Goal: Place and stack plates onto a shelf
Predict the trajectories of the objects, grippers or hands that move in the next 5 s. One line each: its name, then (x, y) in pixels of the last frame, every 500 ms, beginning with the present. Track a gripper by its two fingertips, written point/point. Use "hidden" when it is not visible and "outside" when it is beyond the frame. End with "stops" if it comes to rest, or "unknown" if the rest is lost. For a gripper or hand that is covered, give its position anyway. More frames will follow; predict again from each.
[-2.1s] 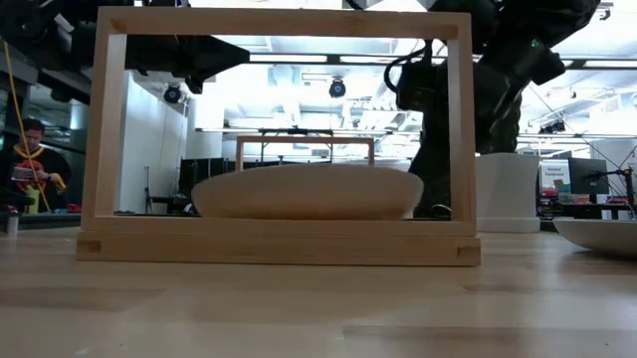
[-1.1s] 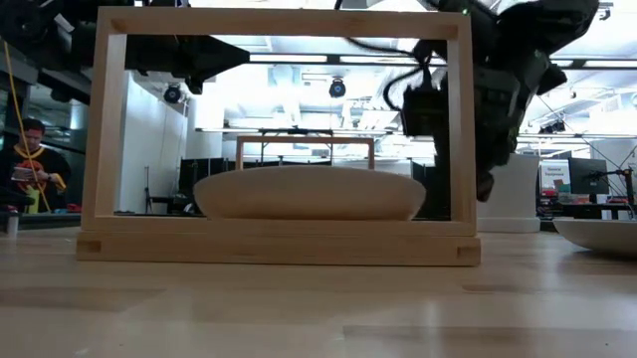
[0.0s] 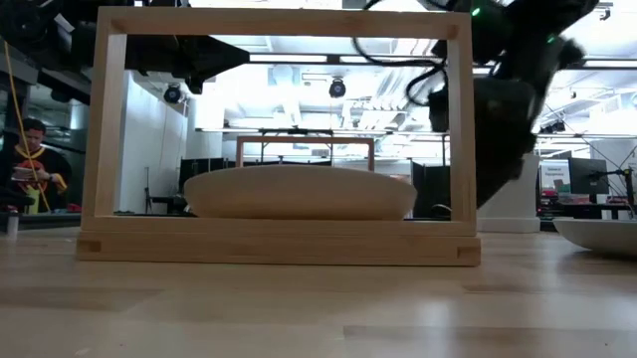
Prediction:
white plate: (626, 237) (626, 237) (626, 237) (626, 237) (626, 237) (621, 239) (601, 228) (514, 183) (389, 120) (330, 127) (322, 138)
robot's right gripper: (467, 210)/(467, 210) (553, 177)/(553, 178) (564, 183)/(562, 185) (582, 201)/(568, 201) (599, 230)/(578, 226) (599, 237)/(592, 236) (596, 219)/(596, 219) (541, 154)/(541, 154) (428, 112)/(428, 112) (383, 146)/(383, 146) (383, 158)/(383, 158)

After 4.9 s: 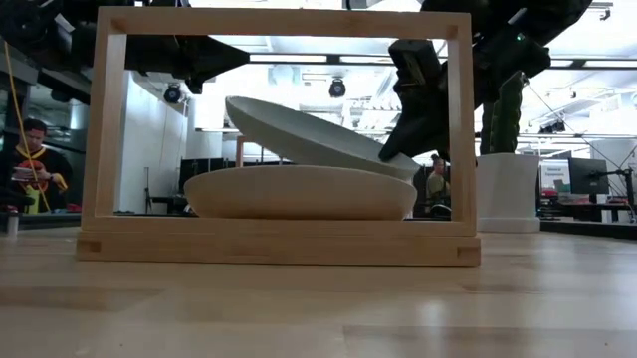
white plate: (322, 139) (321, 132) (307, 180) (303, 187) stops
robot's left gripper: (248, 44)/(248, 44) (248, 44)/(248, 44) (248, 44)/(248, 44) (248, 45)/(248, 45) (243, 53)/(243, 53) (224, 44)/(224, 44) stops
robot's right gripper: (384, 160)/(384, 160) (384, 155)/(384, 155) (381, 150)/(386, 159) (389, 133)/(396, 153) (459, 175)/(465, 179) (490, 184)/(494, 187) (571, 126)/(565, 154) outside outside outside outside

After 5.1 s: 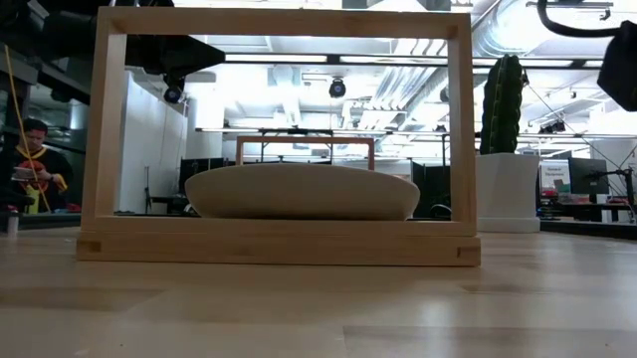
robot's right gripper: outside outside outside outside outside (399, 22)/(399, 22) (395, 130)/(395, 130) (371, 178)/(371, 178) (361, 196)/(361, 196) (348, 180)/(359, 190) (410, 157)/(426, 164)

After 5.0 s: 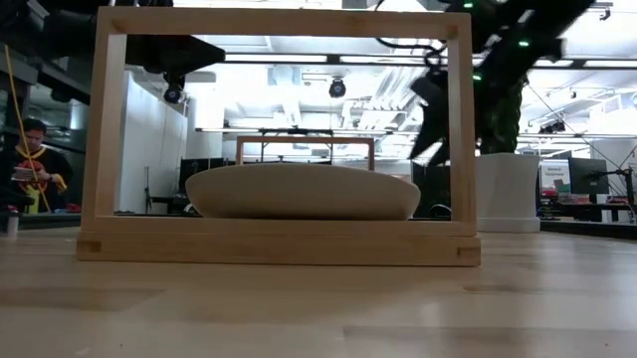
robot's left gripper: (223, 41)/(223, 41) (224, 41)/(224, 41) (224, 42)/(224, 42) (224, 42)/(224, 42) (224, 42)/(224, 42) (224, 42)/(224, 42) (224, 43)/(224, 43) (162, 87)/(144, 71) (45, 137)/outside (14, 170)/outside outside
robot's right gripper: (410, 157)/(426, 164) (401, 107)/(408, 124) (378, 67)/(384, 79) (378, 68)/(383, 80) (380, 77)/(386, 87) (381, 79)/(388, 87) (380, 79)/(388, 87) (381, 80)/(388, 88) (380, 79)/(388, 89) (381, 82)/(388, 92) (381, 85)/(389, 94)

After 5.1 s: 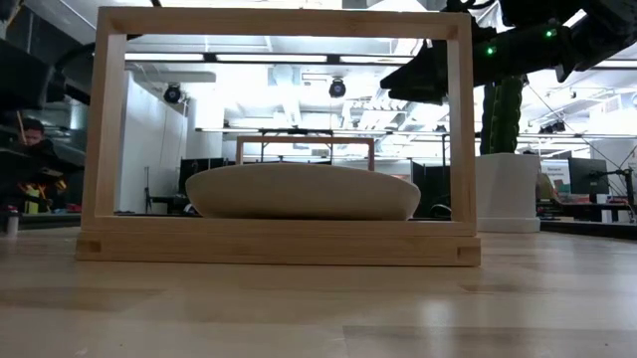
white plate: hidden hidden hidden (267, 54) (290, 125) (307, 160) (308, 175) (308, 185) stops
robot's left gripper: outside outside outside (238, 38)/(238, 38) (273, 120)/(273, 120) (285, 148)/(285, 147) (288, 147)/(288, 141) (280, 114)/(279, 102) (240, 51)/(233, 37) (190, 52)/(182, 42) (172, 70)/(172, 69)
robot's right gripper: (381, 85)/(389, 95) (381, 85)/(389, 95) (381, 85)/(389, 95) (381, 86)/(389, 95) (382, 89)/(389, 98) (382, 89)/(389, 98) (382, 89)/(389, 98) (382, 92)/(390, 100) (383, 95)/(390, 103) (382, 89)/(389, 98) (402, 89)/(405, 98)

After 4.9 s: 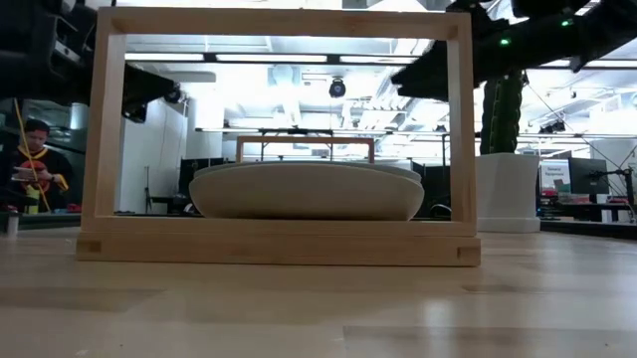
robot's left gripper: (173, 71)/(172, 70) (172, 70)/(172, 70) (172, 71)/(172, 70) (172, 70)/(171, 70) (158, 112)/(158, 112) (160, 89)/(160, 88) (157, 66)/(157, 66) stops
robot's right gripper: (390, 80)/(396, 91) (449, 110)/(449, 111) (472, 106)/(472, 106) (484, 109)/(484, 109) (486, 117)/(486, 117) (499, 103)/(499, 103) (504, 83)/(504, 83) stops

